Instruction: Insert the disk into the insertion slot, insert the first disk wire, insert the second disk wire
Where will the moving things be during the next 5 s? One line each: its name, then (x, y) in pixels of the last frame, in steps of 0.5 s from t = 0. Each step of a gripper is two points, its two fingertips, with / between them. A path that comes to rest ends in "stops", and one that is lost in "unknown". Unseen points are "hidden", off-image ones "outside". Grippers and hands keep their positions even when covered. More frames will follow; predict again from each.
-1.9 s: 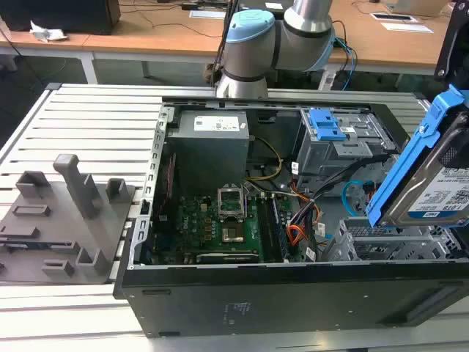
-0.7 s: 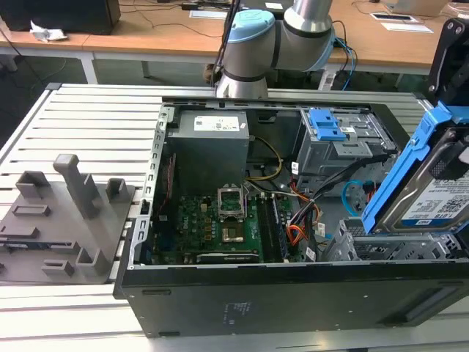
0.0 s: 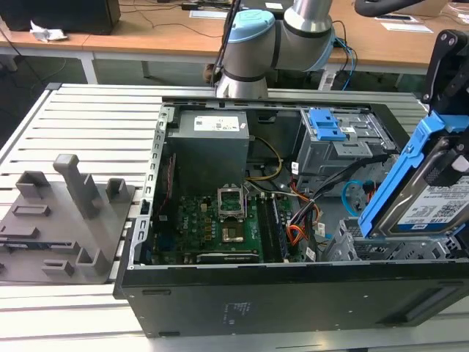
hard disk in blue caddy: (441, 182) (439, 184) (436, 187) (433, 192) (431, 194) (429, 191) (427, 187) (425, 184) (420, 183) (417, 187) (412, 193)
gripper: (422, 157)/(437, 178) (419, 160)/(434, 181) (417, 163)/(432, 184) (415, 167)/(429, 188) (412, 171)/(425, 192) (417, 172)/(430, 192) (411, 165)/(424, 184) (406, 160)/(418, 178) (402, 161)/(414, 178) (399, 165)/(410, 183) (394, 173)/(405, 191)

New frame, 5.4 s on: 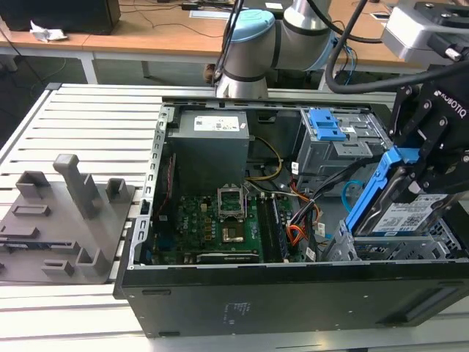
hard disk in blue caddy: (408, 199) (405, 203) (402, 207) (399, 211) (394, 219) (388, 228) (381, 236) (375, 245) (372, 250) stops
gripper: (391, 177)/(402, 194) (388, 182)/(398, 200) (384, 188)/(394, 205) (382, 191)/(391, 208) (382, 191)/(391, 209) (381, 189)/(393, 211) (382, 191)/(391, 208) (386, 200)/(386, 200) (386, 200)/(386, 200) (387, 200)/(387, 200) (393, 199)/(393, 200)

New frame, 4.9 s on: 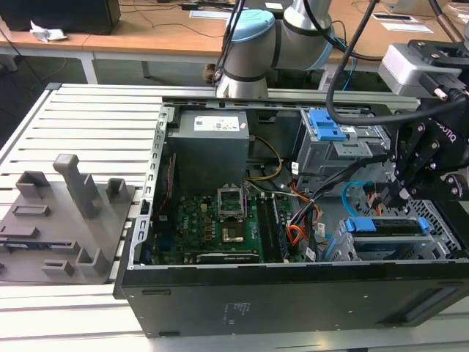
gripper: (391, 199)/(391, 200) (395, 202)/(395, 202) (392, 207)/(393, 207) (390, 211)/(390, 211) (388, 214)/(389, 214) (389, 214)/(389, 214) (389, 214)/(389, 214) (389, 214)/(389, 214) (385, 206)/(394, 222) (384, 203)/(395, 224) (385, 198)/(395, 217)

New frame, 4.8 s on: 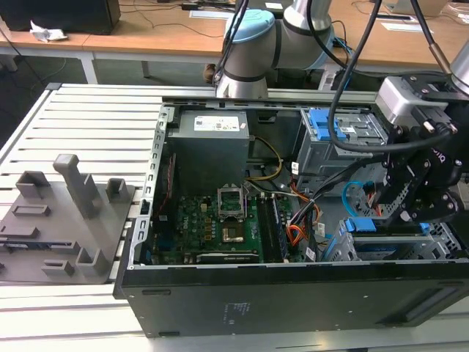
blue SATA data cable: (354, 196) (353, 194) (353, 192) (351, 189) (351, 188) (350, 186) (351, 189) (354, 196) stops
gripper: (385, 200)/(396, 220) (385, 193)/(395, 212) (382, 185)/(391, 203) (379, 180)/(388, 197) (376, 175)/(385, 192) (375, 172)/(384, 189) (374, 171)/(383, 187) (376, 168)/(385, 185) (374, 172)/(383, 188) (375, 174)/(381, 187) (377, 179)/(379, 182)

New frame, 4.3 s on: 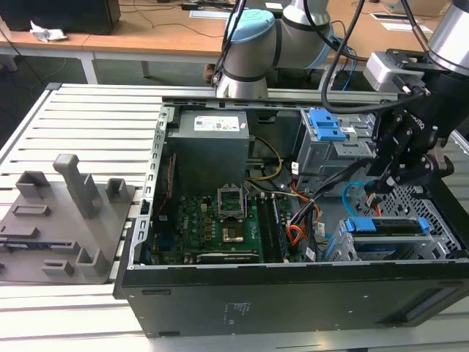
gripper: (374, 172)/(383, 189) (376, 178)/(380, 184) (377, 179)/(379, 182) (380, 180)/(381, 183) (384, 189)/(386, 192) (387, 193)/(389, 196) (388, 195)/(390, 199) (389, 197)/(391, 201) (390, 200)/(392, 203) (390, 200)/(391, 204) (393, 205)/(395, 208)

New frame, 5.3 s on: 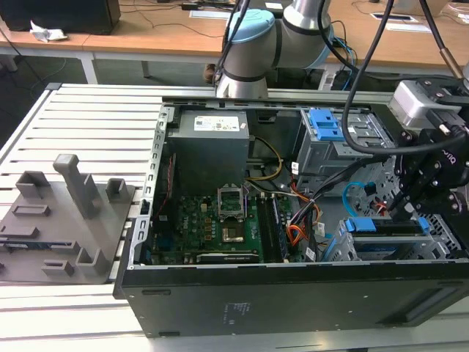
gripper: (397, 207)/(399, 211) (398, 210)/(401, 213) (400, 210)/(402, 214) (401, 209)/(403, 213) (400, 210)/(402, 214) (400, 213)/(402, 216) (401, 213)/(403, 216) (401, 212)/(403, 216) (400, 210)/(404, 218) (410, 197)/(415, 206) (413, 193)/(418, 202)

